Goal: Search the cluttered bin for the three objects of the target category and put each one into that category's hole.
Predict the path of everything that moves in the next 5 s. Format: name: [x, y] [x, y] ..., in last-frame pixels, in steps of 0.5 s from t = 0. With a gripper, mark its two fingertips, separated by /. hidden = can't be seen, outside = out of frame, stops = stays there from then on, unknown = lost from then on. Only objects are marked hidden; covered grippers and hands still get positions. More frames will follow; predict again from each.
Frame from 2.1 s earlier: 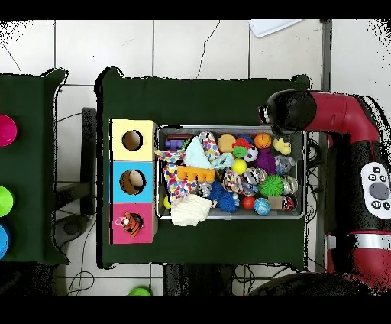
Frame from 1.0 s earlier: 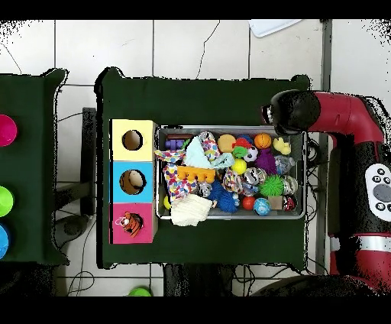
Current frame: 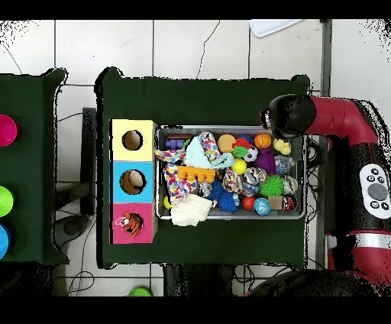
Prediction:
gripper: [271, 117]/[283, 114] [277, 123]/[289, 119] [285, 133]/[297, 129] [283, 139]/[294, 135] [276, 144]/[287, 140] [277, 141]/[288, 137] [281, 141]/[292, 137] [278, 143]/[289, 139] [275, 145]/[284, 142] [278, 144]/[278, 144] [277, 147]/[277, 147]

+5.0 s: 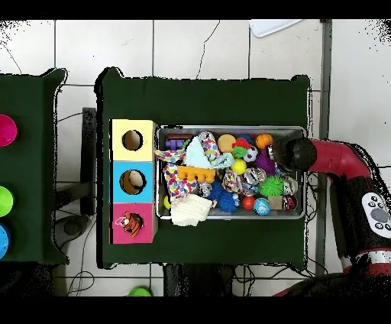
yellow plush duck: hidden hidden hidden [247, 185] [222, 210] hidden hidden hidden hidden hidden hidden
gripper: [277, 147]/[277, 147] [274, 157]/[274, 157] [261, 167]/[261, 167] [241, 179]/[241, 179] [214, 201]/[214, 201] [191, 219]/[191, 219] [168, 231]/[169, 231] [144, 245]/[144, 245] [126, 255]/[126, 255] [118, 256]/[118, 256] [117, 253]/[117, 253]

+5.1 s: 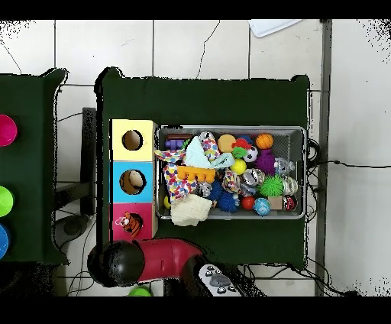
green plastic cup: [2, 201] [2, 201] [2, 201] [2, 197] [3, 188] [4, 183] stops
blue plastic cup: [1, 241] [1, 241] [1, 241] [0, 232] [0, 220] hidden [0, 217] stops
gripper: [118, 253]/[118, 253] [122, 253]/[122, 253] [125, 253]/[125, 253] [123, 254]/[124, 254] [121, 251]/[121, 251] [117, 242]/[118, 242] [119, 235]/[119, 235] [122, 236]/[122, 236] stops

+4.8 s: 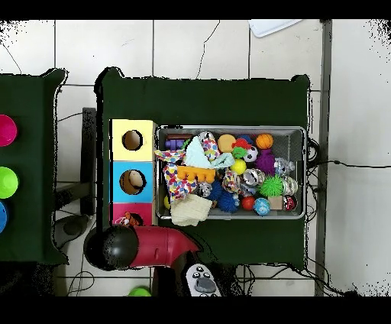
blue plastic cup: [0, 217] [0, 217] [0, 217] [0, 217] [0, 217] [0, 218] [0, 221] [1, 226] stops
gripper: [123, 237]/[123, 237] [126, 238]/[127, 238] [127, 233]/[128, 233] [127, 226]/[127, 226] [127, 223]/[127, 223] [129, 222]/[129, 222] [130, 223]/[130, 223] [131, 223]/[131, 223] [132, 222]/[132, 222] [132, 218]/[132, 218] [133, 217]/[134, 216]

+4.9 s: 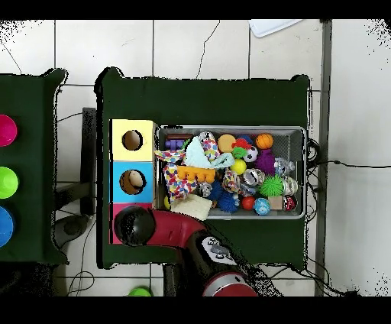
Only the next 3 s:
blue plastic cup: [1, 227] [0, 229] [1, 245] [1, 243] [2, 240] [1, 241] hidden
gripper: [133, 217]/[133, 217] [131, 218]/[139, 216] [131, 218]/[139, 216] [131, 219]/[140, 218] [128, 220]/[141, 217] [128, 219]/[141, 216] [132, 219]/[144, 217]

